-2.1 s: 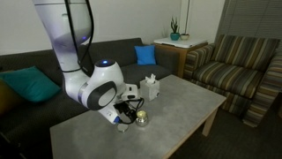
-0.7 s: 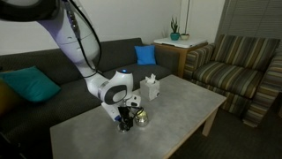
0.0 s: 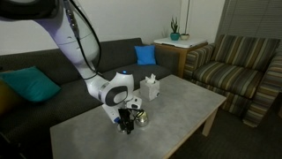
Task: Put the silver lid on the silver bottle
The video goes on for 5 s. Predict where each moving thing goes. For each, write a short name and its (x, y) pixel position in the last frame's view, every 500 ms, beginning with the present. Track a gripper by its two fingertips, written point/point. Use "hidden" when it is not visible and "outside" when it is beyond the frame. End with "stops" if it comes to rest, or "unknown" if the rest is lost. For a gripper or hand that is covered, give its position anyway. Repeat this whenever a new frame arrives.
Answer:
silver lid: (123, 127) (123, 127) (123, 128) (122, 128) (121, 128) (118, 126) (119, 120) (128, 111) (133, 107) (139, 107) (145, 105)
gripper: (129, 132)/(122, 123) (128, 130)/(122, 123) (129, 129)/(123, 123) (131, 127)/(125, 122) (128, 128)/(122, 123) (124, 127)/(119, 122) (123, 120)/(118, 115) (136, 110)/(130, 105) (140, 107)/(134, 102) (143, 107)/(137, 103) (158, 100)/(149, 98)

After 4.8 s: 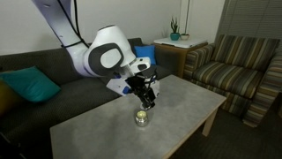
silver lid: (145, 106) (144, 103) (144, 102) (144, 106) (144, 110) (143, 112) (142, 113) (141, 112) (139, 110) (139, 109) (140, 108)
gripper: (153, 104)/(145, 101) (156, 97)/(147, 94) (151, 102)/(142, 99) (150, 108)/(143, 104) (150, 112)/(142, 108) (148, 114)/(140, 109) (147, 114)/(139, 110) (146, 112)/(138, 107) (143, 111)/(136, 106) (143, 110)/(135, 106) (145, 108)/(138, 103)

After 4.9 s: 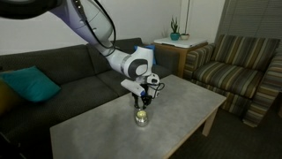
silver lid: (140, 107) (141, 110) (142, 112) (143, 114) stops
gripper: (145, 108)/(137, 104) (146, 111)/(139, 106) (148, 114)/(142, 108) (147, 115)/(141, 109) stops

